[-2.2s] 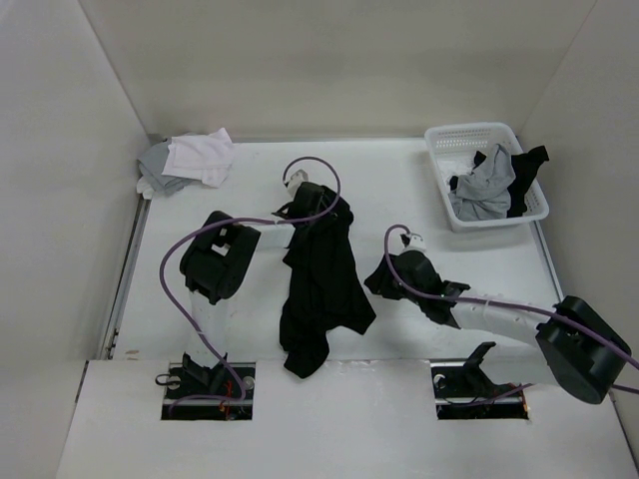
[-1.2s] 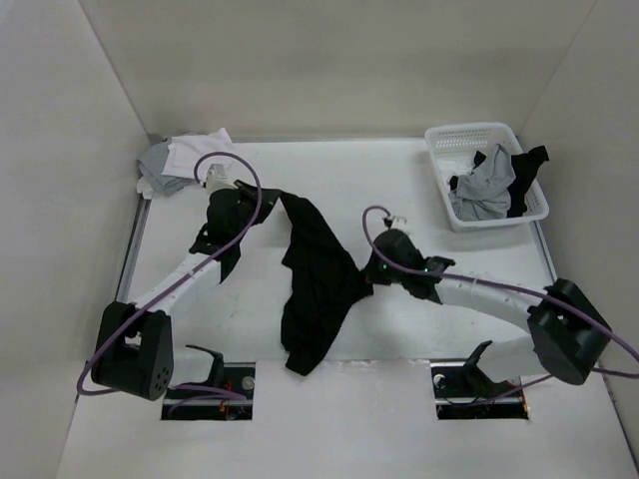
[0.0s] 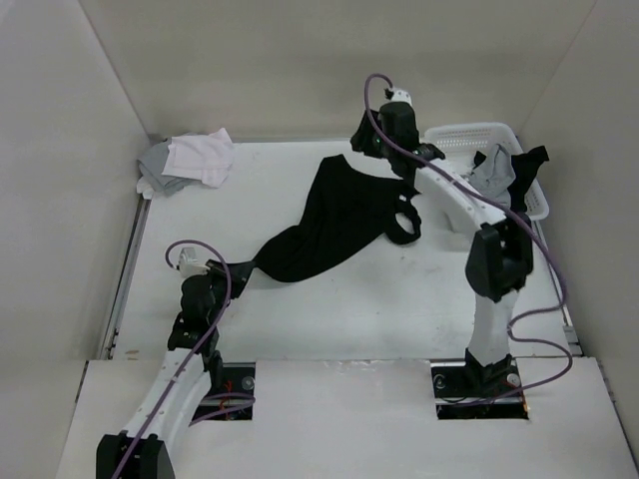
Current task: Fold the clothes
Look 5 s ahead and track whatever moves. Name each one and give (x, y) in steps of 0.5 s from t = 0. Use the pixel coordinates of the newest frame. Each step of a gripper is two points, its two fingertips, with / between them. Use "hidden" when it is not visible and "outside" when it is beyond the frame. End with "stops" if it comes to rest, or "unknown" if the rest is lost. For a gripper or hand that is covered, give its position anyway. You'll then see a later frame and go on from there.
black tank top: (337, 218) (336, 218) (335, 218) (336, 220) (336, 227) (337, 234) (337, 192) (336, 104) (335, 124) (316, 239) (301, 281)
robot's left gripper: (250, 263)/(251, 262) (251, 264)/(253, 263) (254, 264)/(255, 262) (253, 261)/(255, 260) (253, 215)/(255, 214) (166, 157)/(168, 156) (238, 162)/(239, 161) (204, 52)/(205, 50) (229, 136)/(231, 135) (207, 255)/(208, 254) (204, 266)/(205, 265)
robot's right gripper: (352, 140)/(364, 143) (376, 231)/(384, 233) (377, 228)/(383, 230) (378, 227)/(378, 227) (387, 214)/(387, 214) (482, 178)/(482, 178) (393, 137)/(393, 137) (407, 14)/(407, 14) (394, 160)/(394, 160) (376, 327)/(376, 327) (384, 351)/(384, 351)

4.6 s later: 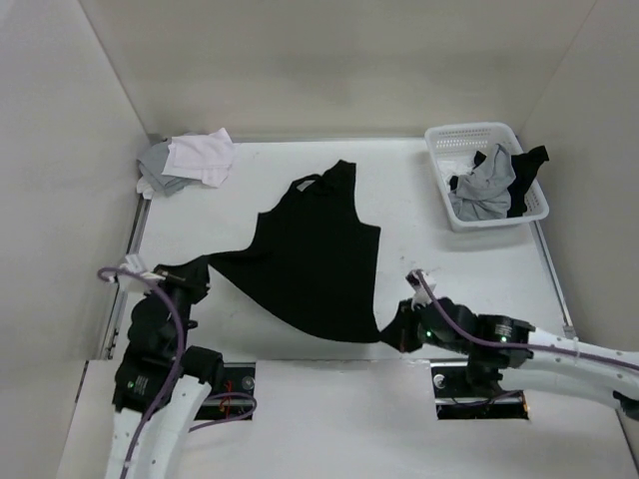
black tank top: (312, 263) (299, 278) (330, 189) (328, 149) (323, 110) (319, 144) (314, 235) (308, 256) (308, 245) (312, 220) (312, 217)
robot's left gripper: (202, 256)/(204, 255) (206, 261)/(208, 259) (104, 121)/(105, 120) (200, 129)/(202, 128) (209, 72)/(211, 70) (200, 111)/(202, 109) (224, 254)/(226, 253) (221, 238)/(223, 236) (238, 183)/(240, 181) (242, 159)/(244, 158) (233, 197)/(243, 186)
robot's right gripper: (377, 335)/(377, 335) (383, 343)/(383, 343) (510, 138)/(510, 138) (438, 122)/(438, 122) (406, 47)/(406, 47) (417, 128)/(417, 128) (380, 305)/(380, 305) (382, 287)/(382, 287) (387, 206)/(387, 206) (388, 174)/(388, 174) (386, 191)/(388, 192)

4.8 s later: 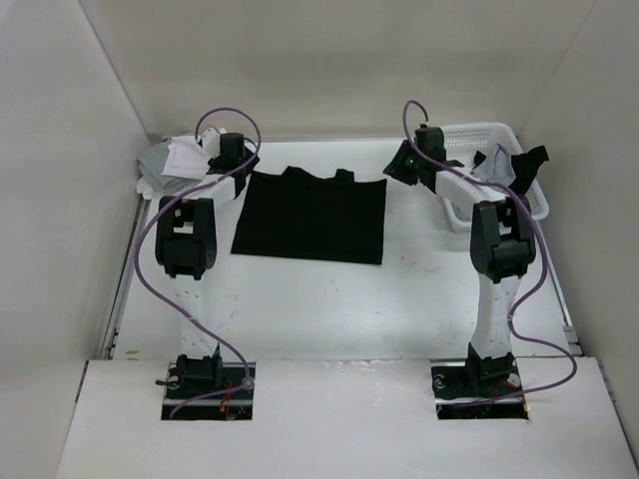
black tank top: (312, 217) (312, 217) (312, 217) (312, 217) (309, 231) (303, 273) (300, 307) (322, 273) (322, 255) (321, 252) (319, 232)
robot's left gripper: (240, 169)/(251, 158) (226, 241)/(234, 232) (228, 255)/(235, 243) (234, 250)/(235, 247) (232, 247)/(233, 246) (192, 209)/(194, 208) (215, 232)/(217, 231) (244, 202)/(246, 200) (233, 250)/(234, 248) (231, 246)/(233, 244) (238, 191)/(239, 189)
robot's right gripper: (385, 172)/(391, 175) (376, 241)/(378, 242) (381, 262)/(390, 266) (378, 259)/(388, 263) (378, 260)/(378, 260) (414, 257)/(414, 257) (400, 260)/(400, 260) (401, 207)/(401, 207) (402, 262)/(402, 262) (403, 252)/(403, 252) (392, 189)/(392, 189)

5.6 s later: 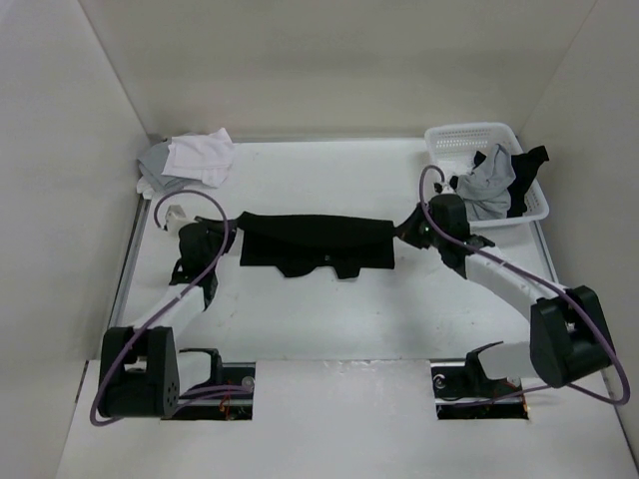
black tank top: (318, 242) (318, 252) (318, 255) (318, 256) (326, 260) (311, 261) (297, 260) (296, 261) (296, 261) (293, 261) (299, 254)
robot's left gripper: (232, 222)/(234, 220) (219, 255)/(220, 253) (217, 261)/(221, 253) (327, 252)/(333, 249) (319, 272)/(324, 268) (272, 239)/(277, 234) (237, 244)/(241, 238) (268, 270)/(278, 261) (266, 267)/(271, 263) (256, 265)/(265, 253) (254, 286)/(266, 270)
robot's right gripper: (394, 230)/(394, 230) (399, 261)/(399, 261) (395, 261)/(407, 268) (385, 252)/(393, 257) (392, 266)/(392, 266) (346, 241)/(346, 241) (263, 249)/(271, 250) (304, 244)/(304, 244) (307, 257)/(307, 257) (304, 255)/(312, 256) (315, 247)/(325, 247)

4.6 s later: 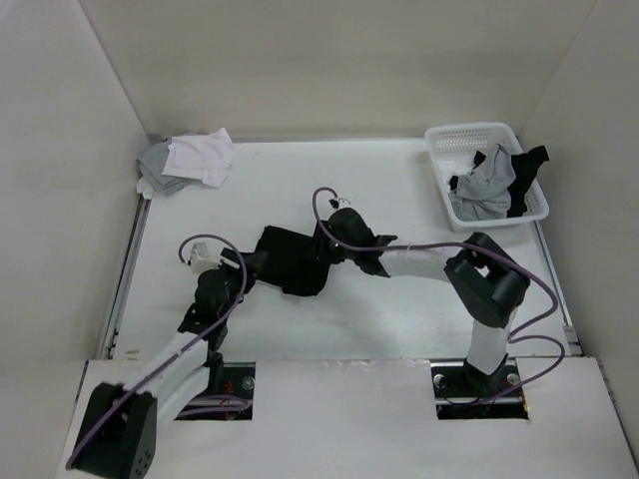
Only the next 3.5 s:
black tank top: (293, 260) (300, 252) (308, 244) (285, 188) (227, 151) (196, 164) stops
robot's left gripper: (255, 265)/(264, 252) (255, 285)/(267, 269) (280, 245)/(281, 243) (293, 180)/(295, 178) (158, 163)/(163, 137) (230, 192)/(239, 176) (354, 274)/(364, 275) (356, 286)/(377, 288)
robot's right gripper: (304, 254)/(312, 254) (316, 247)/(326, 247) (324, 248)/(333, 248) (345, 248)/(353, 248) (345, 250)/(354, 251) (354, 236)/(354, 236) (463, 165)/(474, 174) (459, 182)/(475, 194)

